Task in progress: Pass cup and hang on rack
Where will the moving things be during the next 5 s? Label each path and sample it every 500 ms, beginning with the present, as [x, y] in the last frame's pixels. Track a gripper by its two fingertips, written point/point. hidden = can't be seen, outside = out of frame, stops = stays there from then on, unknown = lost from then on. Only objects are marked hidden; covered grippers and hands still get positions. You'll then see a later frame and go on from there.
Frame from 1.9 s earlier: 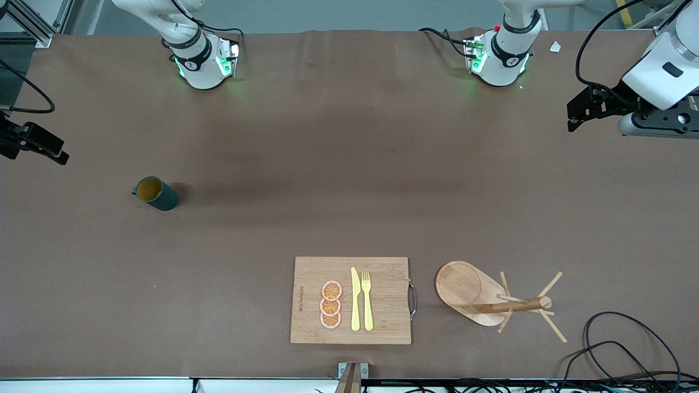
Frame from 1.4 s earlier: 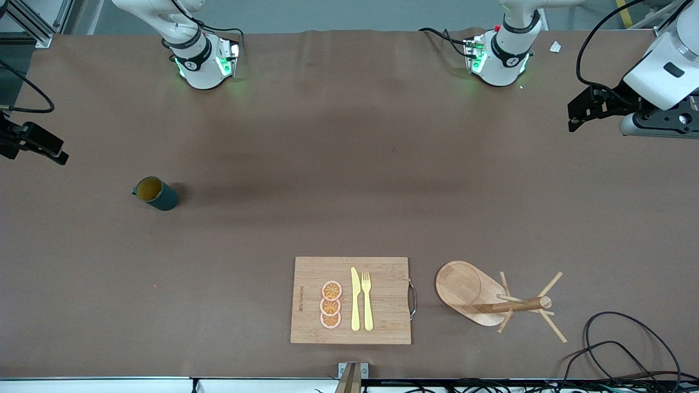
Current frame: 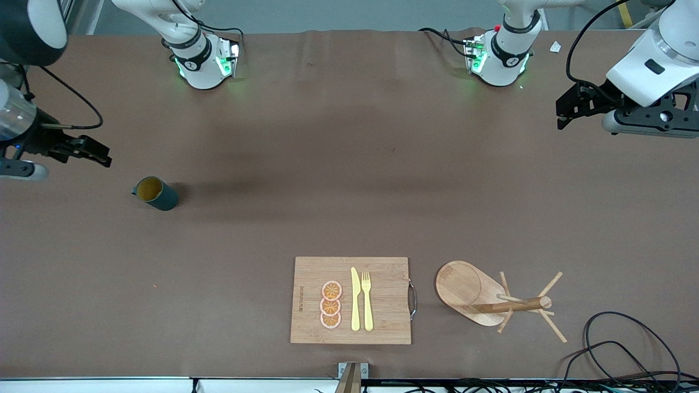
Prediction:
robot's right gripper: [69, 159]/[109, 163] [100, 169]/[135, 173] [122, 179]/[154, 182] [135, 187]/[165, 190] [143, 188]/[171, 191] [150, 184]/[177, 188] [156, 186]/[178, 189] [161, 188]/[175, 190] [163, 190]/[167, 191] stops

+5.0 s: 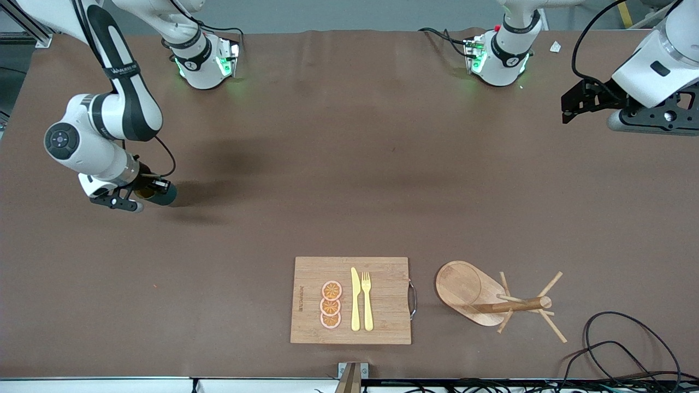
dark teal cup with yellow interior: [154, 190] [190, 182] [257, 161] [326, 154] [378, 148] [393, 142] [394, 150] [382, 164] [370, 178] [365, 181] [364, 181]
robot's left gripper: [565, 120]/[614, 124] [565, 120]/[614, 124] [565, 120]/[614, 124] [562, 127]/[610, 131] [556, 160]/[600, 163] [550, 185]/[592, 184] [544, 194]/[584, 193] [547, 194]/[587, 192] [548, 195]/[587, 193] [540, 199]/[578, 197] [527, 198]/[566, 198]
robot's right gripper: [162, 190]/[164, 190] [196, 184]/[197, 184] [265, 164]/[266, 164] [334, 152]/[335, 153] [382, 155]/[383, 156] [393, 146]/[394, 147] [393, 157]/[394, 158] [381, 178]/[382, 179] [371, 187]/[372, 188] [370, 188]/[372, 190] [366, 180]/[383, 197]

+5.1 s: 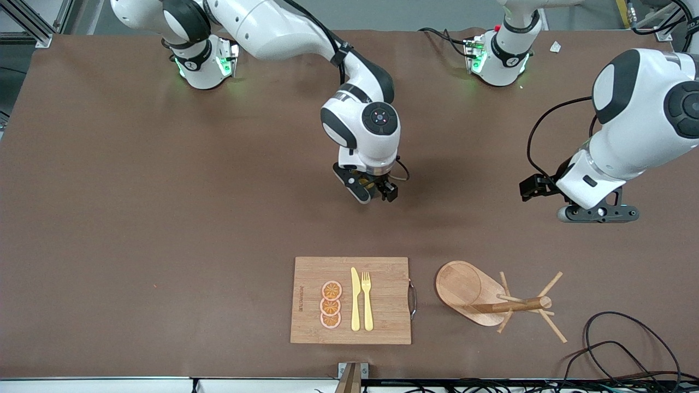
robot's left gripper: [525, 198]/[564, 198] [507, 191]/[546, 193] [458, 164]/[497, 163] [398, 141]/[434, 134] [349, 135]/[378, 124] [337, 150]/[363, 139] [342, 164]/[364, 153] [343, 169]/[361, 159] [347, 173]/[363, 164] [348, 174]/[361, 167] [349, 174]/[354, 171]
robot's right gripper: [364, 176]/[384, 197] [317, 183]/[345, 201] [213, 194]/[251, 201] [131, 163]/[172, 163] [42, 156]/[86, 156] [25, 155]/[71, 155] stops

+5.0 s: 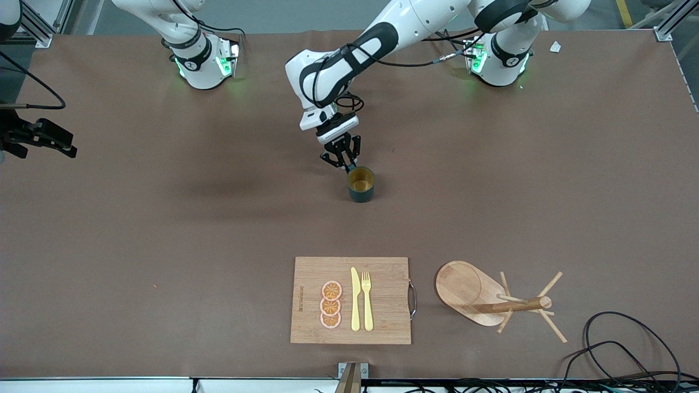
dark teal cup with yellow interior: [360, 184] [355, 194] [380, 213] [405, 232] [416, 242] [444, 264] [450, 279] [465, 290] [483, 297] [489, 298] [495, 299]
robot's left gripper: [350, 174]/[355, 170] [342, 184]/[348, 180] [365, 198]/[371, 192] [398, 220]/[402, 213] [416, 231]/[420, 225] [455, 256]/[455, 248] [465, 274]/[463, 265] [482, 286]/[480, 277] [498, 292]/[495, 283] [510, 295]/[507, 286] [510, 295]/[508, 286]

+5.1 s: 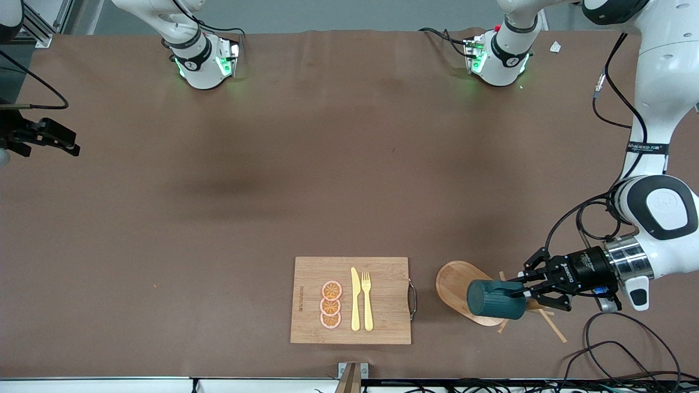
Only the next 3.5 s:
robot's left gripper: [512, 295]/[509, 286] [511, 295]/[508, 286] [517, 296]/[514, 287] [518, 299]/[513, 283] [525, 299]/[516, 262] [488, 254]/[501, 226] [506, 203]/[542, 190] [563, 158]/[613, 155]

